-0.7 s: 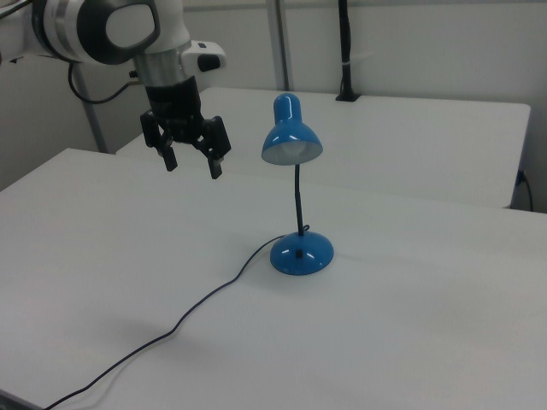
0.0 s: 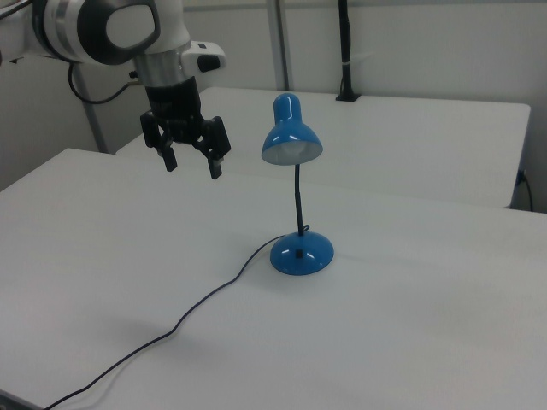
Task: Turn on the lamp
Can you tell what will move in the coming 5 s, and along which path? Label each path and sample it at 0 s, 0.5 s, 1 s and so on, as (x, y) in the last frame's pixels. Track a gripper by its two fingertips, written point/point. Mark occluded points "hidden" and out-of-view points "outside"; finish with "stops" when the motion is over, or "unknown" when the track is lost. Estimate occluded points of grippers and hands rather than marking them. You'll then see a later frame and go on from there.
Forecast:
gripper: (217, 176)/(177, 169) (225, 178)/(180, 175) (276, 218)/(231, 223) (284, 243)/(281, 243) (303, 251)/(303, 251) (305, 250)/(304, 250) (305, 248)/(304, 248) (302, 250)/(301, 250) (280, 284)/(279, 284) (232, 217)/(227, 216) (226, 177)/(188, 168)

